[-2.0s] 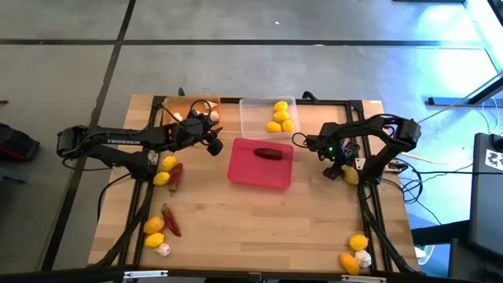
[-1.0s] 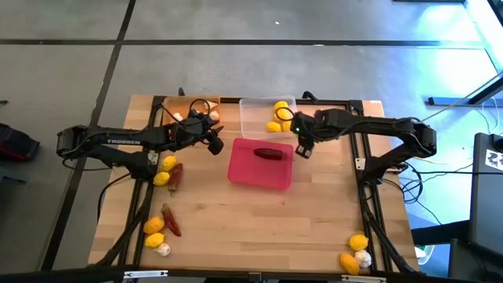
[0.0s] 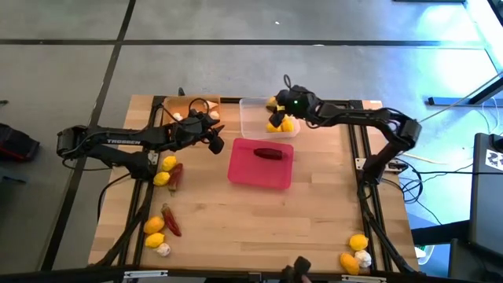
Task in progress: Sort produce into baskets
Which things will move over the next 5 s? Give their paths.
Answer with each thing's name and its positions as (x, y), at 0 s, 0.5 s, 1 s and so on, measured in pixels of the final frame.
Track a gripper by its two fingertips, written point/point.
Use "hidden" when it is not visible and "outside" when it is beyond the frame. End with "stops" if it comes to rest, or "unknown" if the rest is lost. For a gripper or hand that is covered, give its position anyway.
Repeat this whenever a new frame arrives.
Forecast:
pale yellow lemon: (273, 103) (269, 115) (267, 114) (263, 112) (262, 110) stops
robot's left gripper: (220, 122)/(224, 126) (221, 121)/(224, 126) (221, 121)/(224, 126) (225, 136)/(227, 142) (203, 172)/(206, 177) (199, 171)/(202, 176) (187, 173)/(193, 181) (174, 172)/(181, 180) (174, 169)/(181, 176) stops
robot's right gripper: (269, 106)/(274, 99) (266, 116)/(271, 109) (263, 119)/(272, 109) (256, 134)/(262, 120) (256, 170)/(258, 153) stops

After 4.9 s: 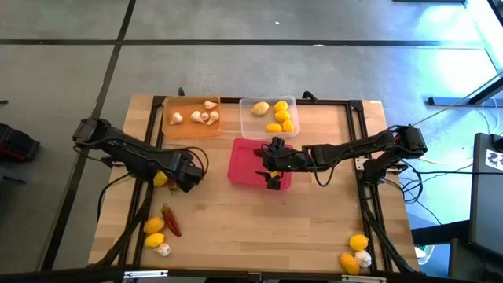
red chili pepper: (174, 178) (174, 178) (173, 175) (180, 169) (213, 159) (242, 158) (255, 157) (252, 162) stops
robot's left gripper: (171, 169)/(179, 176) (174, 172)/(181, 180) (176, 173)/(179, 178) (187, 168)/(189, 173) (217, 155)/(218, 162) (250, 153)/(250, 160) (259, 151)/(259, 157) (252, 151)/(252, 157) (252, 151)/(253, 157) (252, 149)/(253, 160) (233, 146)/(235, 158)
robot's right gripper: (257, 171)/(259, 155) (257, 172)/(259, 156) (257, 172)/(259, 156) (257, 172)/(259, 156) (258, 170)/(261, 154) (277, 165)/(281, 149) (282, 165)/(285, 149) stops

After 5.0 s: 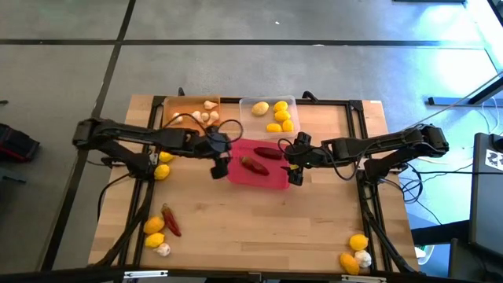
yellow lemon: (167, 155) (167, 155) (167, 155) (166, 155) (166, 156) (164, 159) (165, 159) (178, 150) (201, 153) (225, 155) (248, 157)
robot's left gripper: (230, 146)/(232, 158) (190, 137)/(196, 147) (177, 142)/(184, 150) (167, 145)/(173, 154) (165, 150)/(170, 159) (165, 154)/(169, 163) (167, 155)/(170, 161) (180, 147)/(183, 154) (210, 144)/(212, 151) (239, 145)/(240, 153) (247, 152)/(247, 161)
robot's right gripper: (281, 166)/(285, 151) (281, 166)/(285, 151) (280, 166)/(284, 150) (279, 166)/(283, 150) (279, 166)/(283, 150) (279, 166)/(283, 150) (279, 166)/(283, 150) (275, 165)/(280, 150) (271, 167)/(275, 152) (261, 167)/(264, 151) (247, 166)/(251, 149)

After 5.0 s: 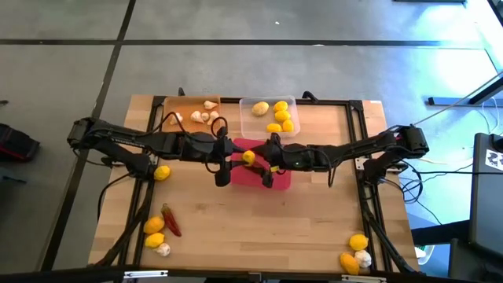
yellow lemon: (248, 157) (248, 157) (249, 156) (258, 138) (266, 121) (271, 112) (270, 115) stops
robot's left gripper: (247, 152)/(247, 161) (247, 153)/(247, 162) (244, 151)/(244, 164) (234, 157)/(235, 170) (235, 157)/(237, 169) (235, 157)/(236, 169) (235, 157)/(236, 169) (234, 158)/(236, 169) (217, 158)/(219, 170) (217, 146)/(219, 158) (184, 153)/(190, 162)
robot's right gripper: (247, 166)/(251, 149) (245, 162)/(247, 154) (246, 160)/(248, 151) (260, 135)/(263, 127) (268, 119)/(272, 113) (270, 119)/(274, 114) (270, 119)/(275, 113) (269, 120)/(275, 112) (267, 140)/(271, 129) (267, 189)/(265, 175) (267, 189)/(266, 175)

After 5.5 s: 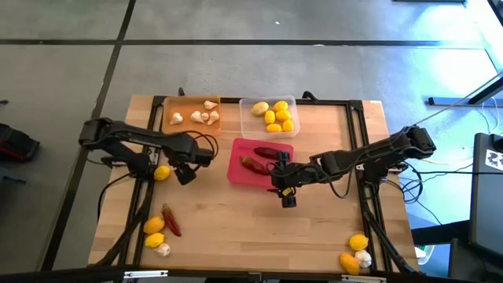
yellow lemon: (162, 173) (162, 173) (162, 172) (167, 169) (178, 172) hidden hidden hidden hidden hidden hidden
robot's left gripper: (173, 159)/(178, 169) (166, 164)/(169, 175) (156, 167)/(159, 178) (165, 165)/(167, 175) (173, 166)/(174, 177) (180, 168)/(181, 179) (189, 170)/(191, 181) (189, 168)/(191, 183) (194, 171)/(196, 185) (190, 174)/(192, 185) (198, 175)/(199, 182)

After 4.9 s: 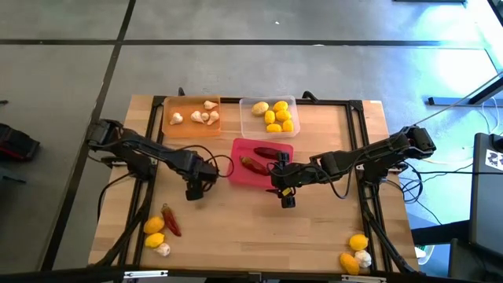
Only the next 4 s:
yellow lemon: hidden (221, 171) (236, 170) (239, 170) (242, 170) (254, 150) (267, 130) (276, 115) (275, 119)
robot's left gripper: (196, 175)/(196, 182) (220, 171)/(221, 180) (239, 168)/(238, 178) (247, 168)/(246, 178) (246, 168)/(246, 179) (241, 168)/(241, 182) stops
robot's right gripper: (267, 190)/(266, 176) (259, 188)/(258, 174) (250, 178)/(253, 159) (240, 179)/(241, 164) (240, 176)/(240, 167) (249, 161)/(251, 151) (268, 123)/(272, 116) (274, 117)/(278, 110) (275, 124)/(279, 118)

